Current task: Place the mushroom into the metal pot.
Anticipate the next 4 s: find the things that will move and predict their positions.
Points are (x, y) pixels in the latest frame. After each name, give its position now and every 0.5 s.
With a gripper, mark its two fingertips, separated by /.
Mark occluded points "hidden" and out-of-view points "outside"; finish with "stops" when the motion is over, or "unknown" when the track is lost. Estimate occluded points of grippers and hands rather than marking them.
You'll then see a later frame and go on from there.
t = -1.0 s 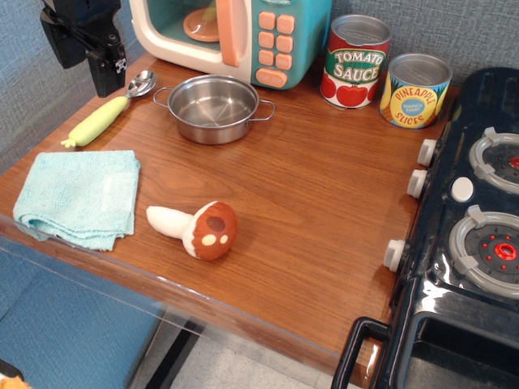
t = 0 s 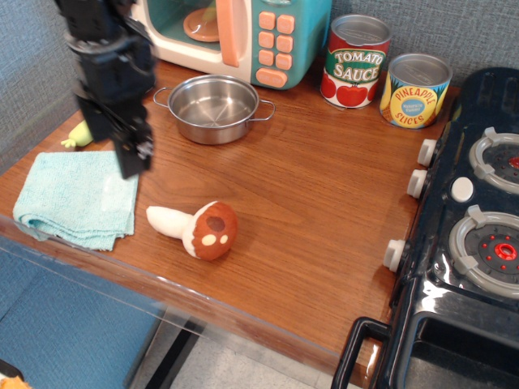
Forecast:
plush mushroom: (197, 229) (197, 229) (195, 231) (199, 232) (218, 181) (215, 130) (212, 79) (216, 103) (217, 109)
black robot gripper: (100, 140)/(135, 174) (159, 191)/(193, 235) (189, 224)/(223, 273) (197, 224)/(218, 251) (217, 168)/(230, 179) (215, 117)/(227, 125) (212, 66)/(224, 71) (207, 67)/(229, 78) (191, 37)/(230, 62)

